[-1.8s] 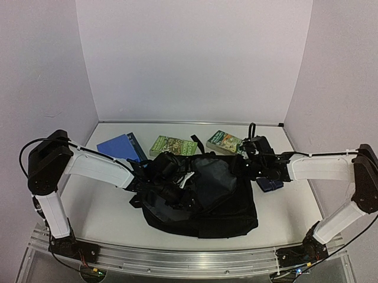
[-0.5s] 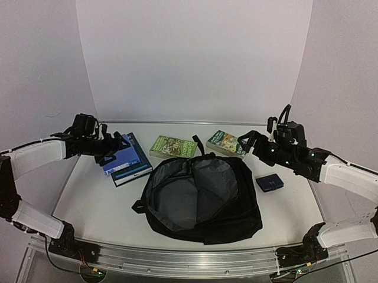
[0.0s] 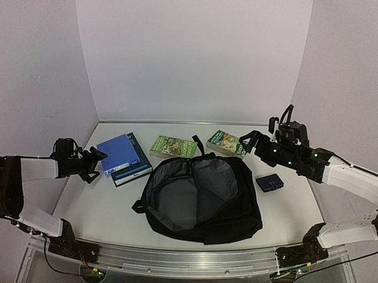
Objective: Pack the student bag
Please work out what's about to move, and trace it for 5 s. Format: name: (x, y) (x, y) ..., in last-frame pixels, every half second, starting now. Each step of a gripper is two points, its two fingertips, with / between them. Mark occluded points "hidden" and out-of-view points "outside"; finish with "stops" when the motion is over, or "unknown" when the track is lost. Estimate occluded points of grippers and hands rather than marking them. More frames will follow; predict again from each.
blue folder: (119, 153) (119, 153) (120, 152) (120, 151) (126, 151) (146, 154) (166, 157) (183, 159) (188, 153) (191, 146) (194, 138)
robot's left gripper: (99, 172)/(106, 155) (105, 171)/(109, 161) (109, 172)/(110, 166) (103, 163)/(103, 161) (104, 156)/(104, 156) (125, 139)/(125, 139) (136, 151)/(136, 151) (137, 155)/(137, 155) (140, 154)/(139, 152) (141, 144)/(144, 136) (160, 140)/(164, 136)
robot's right gripper: (235, 145)/(251, 155) (235, 144)/(251, 155) (236, 143)/(252, 154) (236, 143)/(251, 154) (229, 144)/(242, 150) (217, 141)/(223, 140) (208, 145)/(216, 144) (208, 154)/(210, 155) (210, 155)/(210, 155) (218, 139)/(218, 139) (221, 131)/(221, 131)

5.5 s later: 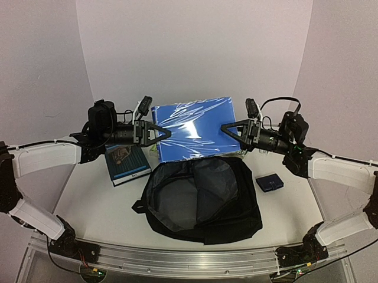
black backpack: (201, 199) (201, 199) (201, 199) (207, 195) (212, 191) stops
blue folder: (196, 129) (178, 142) (168, 155) (167, 166) (174, 175) (188, 179) (198, 183) (206, 188) (212, 191) (218, 193) (221, 194)
robot's left gripper: (170, 134)/(171, 133) (161, 146)/(162, 145) (150, 155)/(151, 153) (145, 164)/(146, 162) (152, 177)/(153, 175) (172, 177)/(172, 175) (181, 177)/(182, 176) (192, 187)/(197, 183) (174, 192)/(189, 187) (185, 194)/(199, 190) (194, 195)/(208, 192)
robot's right gripper: (221, 136)/(220, 139) (229, 152)/(239, 158) (225, 189)/(237, 191) (226, 170)/(227, 170) (226, 163)/(226, 164) (222, 161)/(222, 161) stops

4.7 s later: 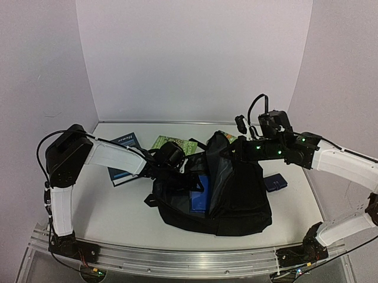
blue folder: (220, 193) (222, 194) (224, 194) (224, 194) (224, 194) (224, 194) (224, 194) (224, 194) (224, 194) (225, 195) (226, 197)
dark teal Humor book: (126, 159) (126, 159) (126, 159) (126, 159) (126, 159) (126, 159) (127, 158) (127, 158) (126, 158) (121, 156) (116, 156)
robot's left gripper: (190, 194)/(204, 191) (190, 194)/(206, 191) (157, 164)/(173, 159) (113, 168)/(129, 159) (101, 171)/(114, 157) (102, 175)/(111, 164) (106, 176)/(112, 169) (110, 173)/(113, 169) (111, 170)/(113, 168) (109, 171)/(109, 170) (106, 163)/(106, 163)
robot's right gripper: (218, 160)/(218, 160) (222, 163)/(222, 163) (239, 179)/(240, 180) (238, 173)/(256, 179) (223, 140)/(239, 146) (155, 156)/(174, 158) (140, 168)/(154, 168) (136, 172)/(150, 173) (135, 172)/(148, 175) (134, 168)/(148, 175) (135, 163)/(147, 175)

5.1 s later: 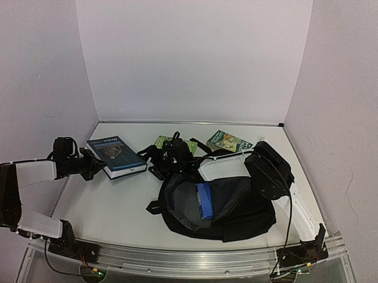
dark teal Humor book: (116, 156) (115, 157) (113, 159) (114, 161) (117, 158) (124, 139) (137, 126) (155, 154) stops
robot's left gripper: (106, 163)/(106, 163) (105, 162)/(105, 162) (105, 164)/(105, 164) (105, 168)/(105, 168) (102, 175)/(105, 166) (83, 153)/(94, 135) (88, 145)/(99, 133) (115, 152)/(124, 141) (121, 150)/(125, 139) (123, 149)/(121, 142) (122, 148)/(122, 146)
robot's right gripper: (134, 162)/(145, 175) (125, 166)/(132, 184) (127, 171)/(132, 190) (124, 175)/(127, 185) (128, 175)/(130, 178) (127, 148)/(129, 151) (163, 134)/(165, 136) (186, 159)/(186, 160) (189, 164)/(189, 166) (189, 160)/(189, 161) (193, 158)/(191, 162)

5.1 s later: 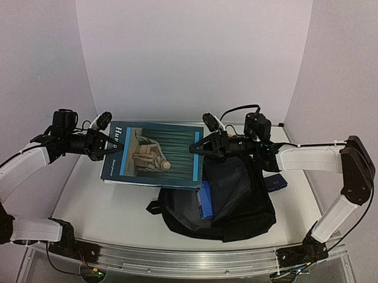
black backpack: (216, 197) (216, 197) (216, 197) (218, 196) (221, 195) (223, 194) stops
blue folder: (227, 198) (227, 198) (227, 198) (229, 197) (231, 196) (234, 196) (236, 195) (236, 195) (236, 195) hidden hidden
dark teal Humor book: (154, 155) (154, 157) (155, 159) (165, 166) (175, 172) (184, 178) (192, 179) (208, 182) (216, 185) (216, 190) (223, 190)
robot's left gripper: (123, 149)/(123, 147) (126, 148)/(126, 146) (128, 156)/(128, 154) (134, 160)/(134, 158) (147, 169)/(147, 167) (159, 173)/(160, 172) (167, 174)/(168, 172) (185, 179)/(186, 178) (194, 184)/(201, 179) (180, 195)/(195, 190) (195, 194)/(204, 191)
robot's right gripper: (194, 157)/(192, 162) (217, 140)/(215, 151) (235, 150)/(248, 156) (239, 174)/(250, 180) (240, 178)/(240, 178) (241, 167)/(241, 167) (236, 157)/(236, 157) (221, 159)/(221, 159) (219, 156)/(219, 156) (222, 157)/(222, 157) (225, 157)/(225, 157)

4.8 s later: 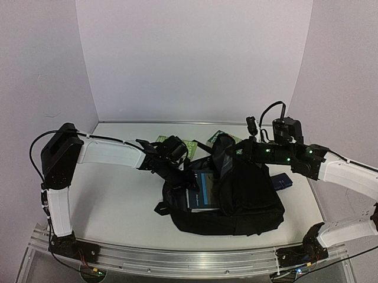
black backpack: (224, 191) (226, 193) (226, 192) (225, 194) (222, 195) (216, 195) (210, 195) stops
blue folder: hidden (237, 197) (237, 195) (237, 195) (235, 195) (229, 197) (224, 198) stops
dark teal Humor book: (219, 190) (232, 189) (233, 189) (232, 190) (229, 190) (222, 190) (216, 191) stops
robot's left gripper: (189, 194)/(199, 191) (204, 193)/(212, 191) (178, 182)/(198, 179) (153, 196)/(173, 191) (160, 196)/(160, 196) (142, 192)/(148, 190) (129, 167)/(149, 158) (132, 155)/(144, 142) (145, 154)/(153, 144) (150, 152)/(155, 145) (154, 148)/(154, 148)
robot's right gripper: (223, 157)/(223, 157) (227, 162)/(227, 162) (237, 158)/(237, 158) (251, 171)/(251, 171) (254, 181)/(254, 181) (247, 189)/(249, 191) (242, 170)/(253, 179) (243, 162)/(255, 172) (244, 160)/(257, 169) (245, 159)/(258, 169) (246, 157)/(259, 167)

